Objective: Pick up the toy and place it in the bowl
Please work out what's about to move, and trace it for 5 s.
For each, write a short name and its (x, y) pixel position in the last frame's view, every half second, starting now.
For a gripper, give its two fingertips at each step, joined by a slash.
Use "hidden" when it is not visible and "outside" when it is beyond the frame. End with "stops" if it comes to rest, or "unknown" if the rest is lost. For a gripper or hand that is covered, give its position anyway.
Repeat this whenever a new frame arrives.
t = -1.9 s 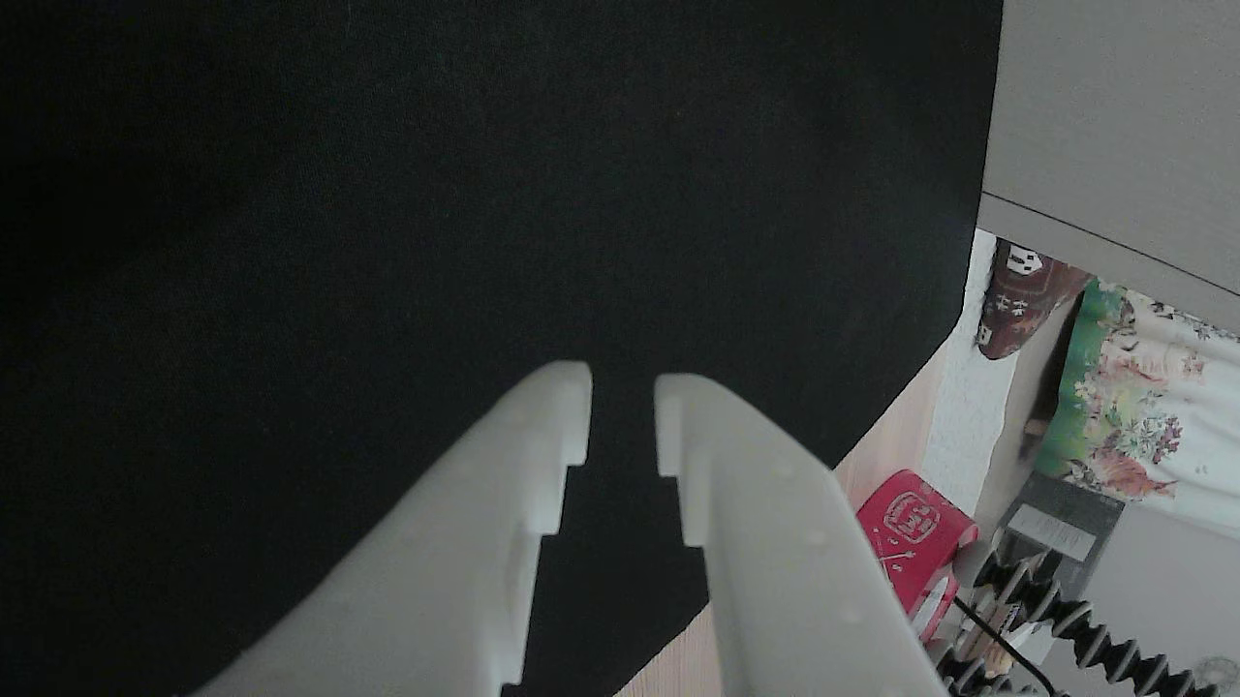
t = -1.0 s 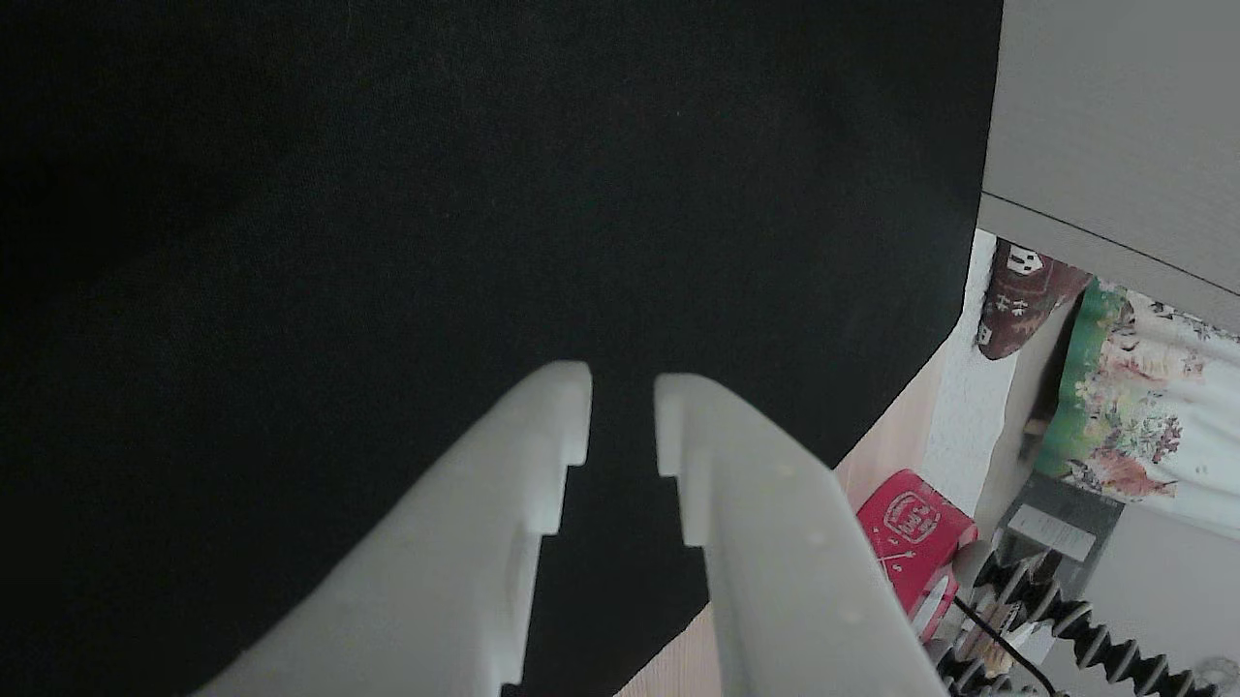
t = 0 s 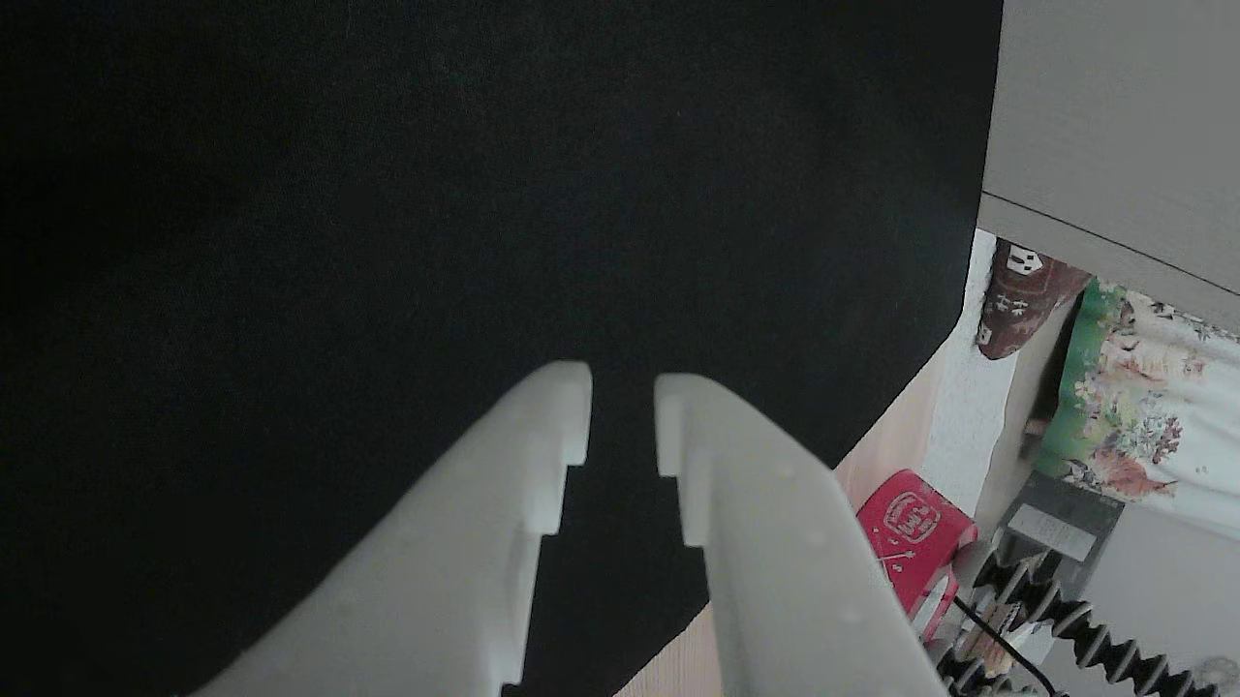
red toy meat cube: hidden hidden hidden hidden hidden hidden (448, 31) (507, 133) (547, 227) (567, 257) (603, 245)

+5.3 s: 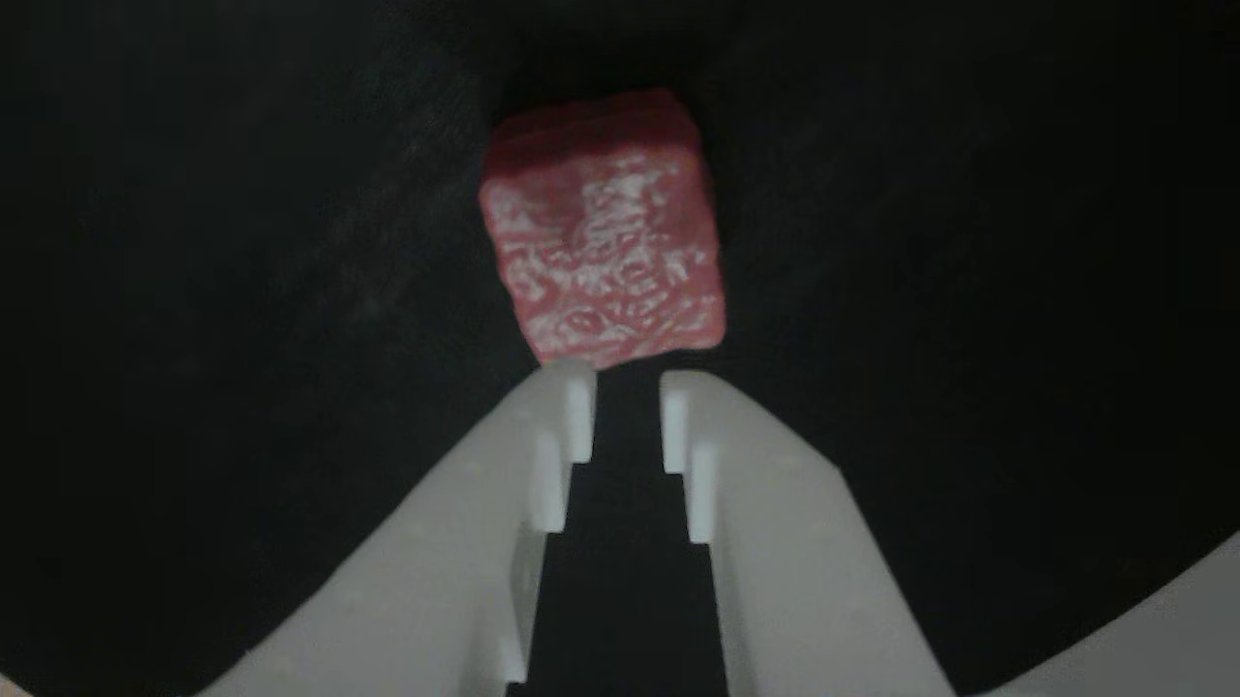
red toy meat cube: (604, 228) (630, 263) (698, 316) (769, 371) (835, 420) (859, 435) (855, 429) (838, 415) (774, 391) (724, 376) (721, 376)
white robot gripper: (583, 362)/(672, 376) (583, 362)/(709, 374) (583, 362)/(863, 389) (583, 362)/(1026, 406) (583, 362)/(1166, 420) (583, 362)/(1166, 420) (583, 362)/(1077, 400) (583, 362)/(1002, 383) (581, 362)/(926, 377) (577, 361)/(870, 378) (574, 361)/(864, 380)

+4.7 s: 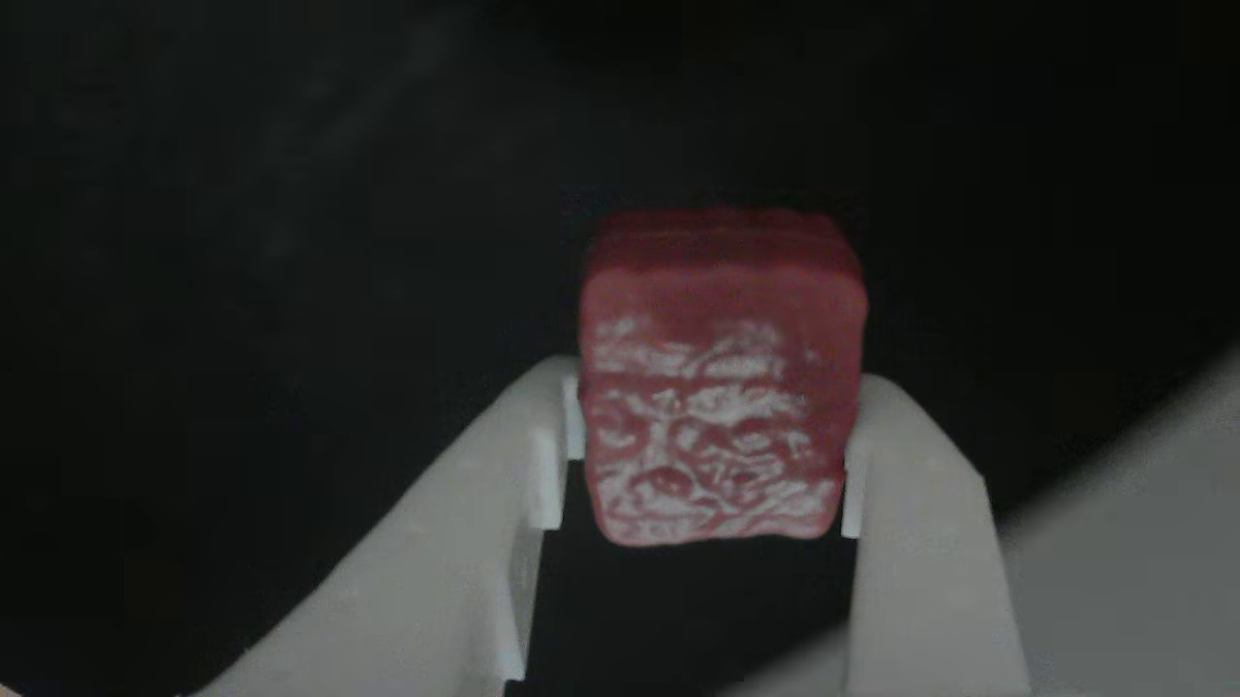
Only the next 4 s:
red toy meat cube: (723, 376) (719, 376) (717, 378) (723, 221) hidden hidden hidden hidden hidden
white robot gripper: (575, 360)/(866, 379) (573, 362)/(862, 381) (573, 362)/(860, 383) (577, 362)/(1002, 390) (577, 368)/(797, 387) (577, 368)/(674, 381) stops

